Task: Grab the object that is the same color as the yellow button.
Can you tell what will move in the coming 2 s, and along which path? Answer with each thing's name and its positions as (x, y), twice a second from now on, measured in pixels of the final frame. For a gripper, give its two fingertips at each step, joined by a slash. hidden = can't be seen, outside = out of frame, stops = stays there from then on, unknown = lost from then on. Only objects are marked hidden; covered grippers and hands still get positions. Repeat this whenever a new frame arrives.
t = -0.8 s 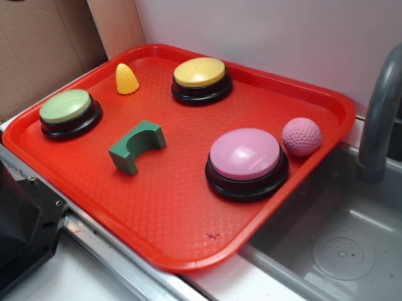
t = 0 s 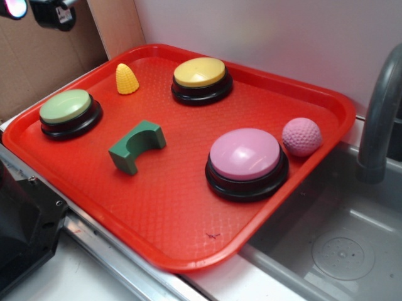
yellow toy corn: (127, 80) (127, 80) (127, 80) (125, 77) (113, 66)
robot's right gripper: (33, 20)/(70, 29) (76, 36)/(107, 46) (100, 60)/(127, 69) (120, 75)/(142, 82) (115, 73)/(133, 78)

